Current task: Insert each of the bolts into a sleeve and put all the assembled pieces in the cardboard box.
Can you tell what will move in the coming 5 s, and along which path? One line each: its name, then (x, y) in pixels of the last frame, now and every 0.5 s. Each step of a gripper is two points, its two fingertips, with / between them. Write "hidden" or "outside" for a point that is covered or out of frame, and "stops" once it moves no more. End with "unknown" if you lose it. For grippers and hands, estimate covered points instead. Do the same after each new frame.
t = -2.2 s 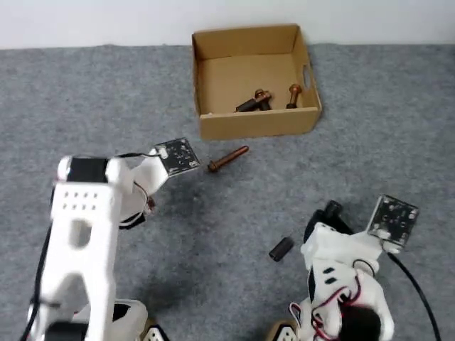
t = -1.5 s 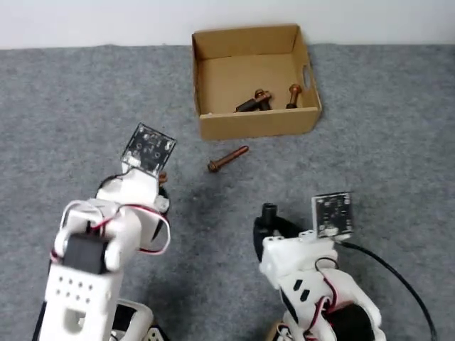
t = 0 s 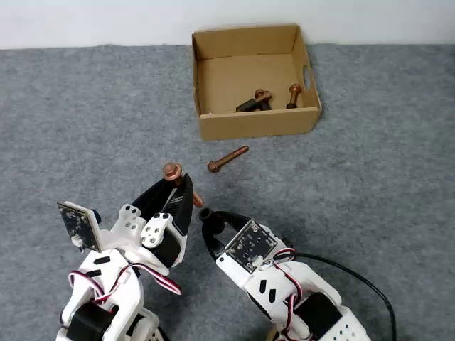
copper bolt: (184, 185) (195, 193) (202, 210) (210, 219) (212, 219) (255, 210) (287, 188) (284, 131) (278, 80) hidden hidden
black sleeve: (211, 220) (212, 219) (212, 220) (212, 221) (213, 220) (256, 213) (287, 191) (283, 133) (278, 80) hidden hidden
left gripper: (171, 178)/(187, 175) (181, 185)/(198, 183) (191, 202)/(207, 202) (197, 209)/(220, 217) (164, 192)/(174, 195) (146, 202)/(151, 204) (137, 215)/(143, 216) (135, 219)/(142, 219) (136, 219)/(142, 219) (132, 219)/(139, 219) (128, 219)/(135, 219)
right gripper: (205, 227)/(218, 214) (204, 224)/(217, 210) (205, 226)/(216, 212) (205, 226)/(217, 211) (204, 225)/(217, 210) (246, 214)/(262, 207) (276, 192)/(295, 190) (272, 135)/(291, 135) (267, 82)/(285, 83) (270, 86)/(286, 88) (272, 96)/(288, 96)

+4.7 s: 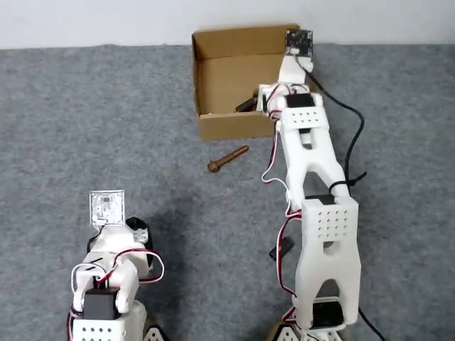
black sleeve: (282, 249) (282, 249) (282, 249) (282, 249) (282, 249) (282, 249) (279, 247) (272, 242) (262, 232) (262, 215) (268, 223)
right gripper: (272, 91)/(287, 92) (273, 99)/(289, 99) (260, 108)/(287, 103) (256, 129)/(287, 124) (266, 196)/(304, 200) (273, 241)/(310, 244) (272, 248)/(298, 241) (265, 247)/(285, 238) (255, 238)/(271, 230) (253, 221)/(271, 215) (257, 229)/(277, 224)

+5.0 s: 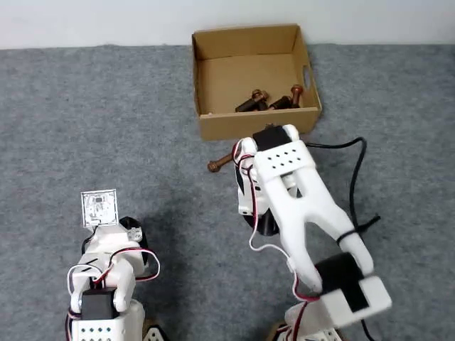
copper bolt: (227, 159) (227, 159) (227, 159) (227, 159) (227, 159) (227, 159) (227, 159) hidden hidden (179, 172) (154, 192)
black sleeve: (268, 223) (283, 226) (297, 229) (312, 232) (311, 231) (311, 227) stops
left gripper: (124, 219)/(130, 218) (135, 206)/(142, 205) (146, 193)/(155, 192) (157, 180)/(167, 179) (186, 167)/(196, 173) (211, 154)/(221, 165) (221, 152)/(231, 169) (215, 151)/(223, 162) (200, 155)/(208, 162) (175, 172)/(184, 174) (154, 195)/(160, 188)
right gripper: (257, 229)/(277, 224) (271, 230)/(290, 227) (284, 231)/(304, 230) (298, 232)/(318, 232) (297, 232)/(317, 232) (298, 226)/(318, 229) stops

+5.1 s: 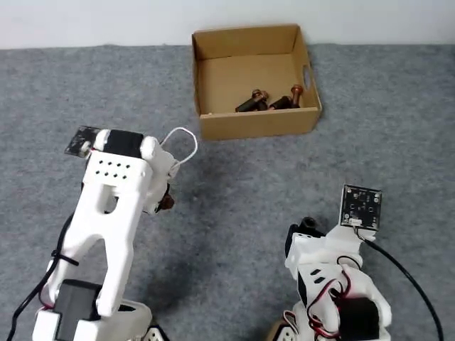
copper bolt: (149, 195) (156, 207) (156, 212) (156, 212) (156, 212) (156, 211) hidden hidden hidden (181, 188) (188, 196)
black sleeve: (308, 227) (308, 227) (308, 227) (309, 227) (313, 227) (314, 227) (314, 226) (313, 224) (297, 220) (271, 216) (242, 224)
left gripper: (149, 200)/(155, 191) (141, 207)/(168, 173) (127, 198)/(174, 195) (138, 191)/(155, 214) (152, 195)/(157, 226) (162, 205)/(165, 225) (169, 203)/(173, 214) (177, 193)/(185, 201) (179, 186)/(190, 190) (176, 180)/(188, 181) (179, 184)/(193, 186)
right gripper: (294, 226)/(314, 229) (294, 226)/(314, 229) (294, 226)/(314, 229) (296, 227)/(316, 230) (299, 227)/(319, 231) (301, 227)/(321, 231) (300, 225)/(320, 229) (300, 223)/(320, 227) (284, 220)/(304, 222) (258, 216)/(279, 216) (231, 227)/(250, 220)

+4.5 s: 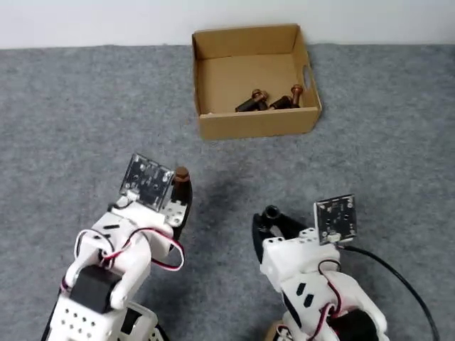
copper bolt: (181, 188) (188, 196) (195, 203) (201, 210) (200, 230) (210, 235) (231, 224) (280, 204) (276, 171) (262, 115) (269, 82)
black sleeve: (271, 216) (242, 224) (214, 232) (209, 235) (208, 238) (211, 236) (231, 226) (280, 206) (276, 173) (262, 117) (269, 84)
left gripper: (176, 180)/(188, 181) (179, 184)/(193, 186) (183, 187)/(198, 191) (189, 194)/(205, 199) (187, 219)/(205, 225) (189, 226)/(210, 241) (176, 217)/(190, 224) (136, 198)/(142, 198) (134, 217)/(140, 217) (136, 231)/(142, 232) (136, 231)/(142, 232)
right gripper: (258, 216)/(279, 216) (231, 227)/(250, 220) (204, 238)/(221, 224) (202, 242)/(215, 226) (201, 245)/(213, 228) (203, 241)/(218, 224) (221, 226)/(238, 214) (265, 201)/(287, 198) (260, 170)/(284, 169) (248, 112)/(271, 112) (256, 77)/(278, 78)

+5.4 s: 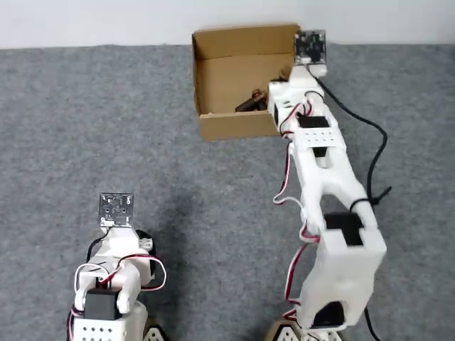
copper bolt: (286, 85) (289, 100) (293, 99) stops
black sleeve: (286, 87) hidden hidden (298, 109) stops
right gripper: (274, 82)/(293, 84) (282, 97)/(300, 100) (288, 104)/(310, 108) (302, 123)/(326, 127) (301, 156)/(322, 160) (300, 190)/(318, 193) (299, 220)/(313, 222) (295, 235)/(307, 237) (291, 247)/(302, 249) (289, 249)/(300, 251) (287, 251)/(298, 253)

